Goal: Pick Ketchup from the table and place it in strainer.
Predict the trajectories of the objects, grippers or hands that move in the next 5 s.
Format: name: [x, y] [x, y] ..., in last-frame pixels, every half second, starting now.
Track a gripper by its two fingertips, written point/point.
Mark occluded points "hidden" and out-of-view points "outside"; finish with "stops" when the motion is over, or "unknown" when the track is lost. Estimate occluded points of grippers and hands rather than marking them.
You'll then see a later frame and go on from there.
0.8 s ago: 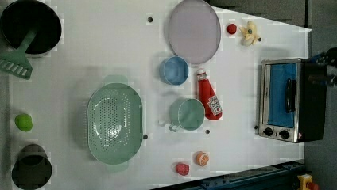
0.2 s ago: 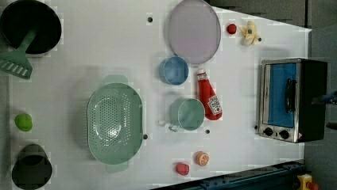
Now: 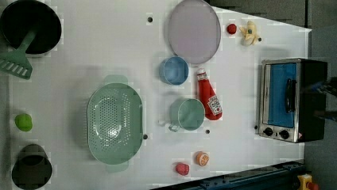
red ketchup bottle: [210, 97] [210, 97] [210, 97] [210, 97] [210, 97] [209, 97] [209, 98] [226, 97] [244, 96] [211, 110] [163, 122]
black two-finger gripper: [302, 89]/[314, 113] [254, 89]/[272, 99] [233, 100]/[256, 101] [219, 103]/[241, 103] [208, 103]/[229, 103] [204, 105]/[220, 104] [204, 105]/[219, 105] [218, 105]/[235, 106] [234, 105]/[252, 108] [200, 120]/[220, 121] [151, 132]/[172, 132]

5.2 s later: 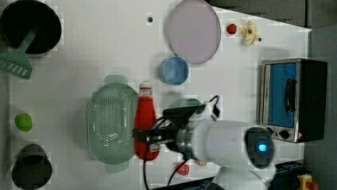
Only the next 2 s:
red ketchup bottle: [146, 124] [125, 132] [111, 128] stops
black two-finger gripper: [133, 134]/[155, 135] [113, 140]/[135, 140] [116, 135]/[144, 135] [161, 107]/[188, 114] [216, 81]/[239, 95]

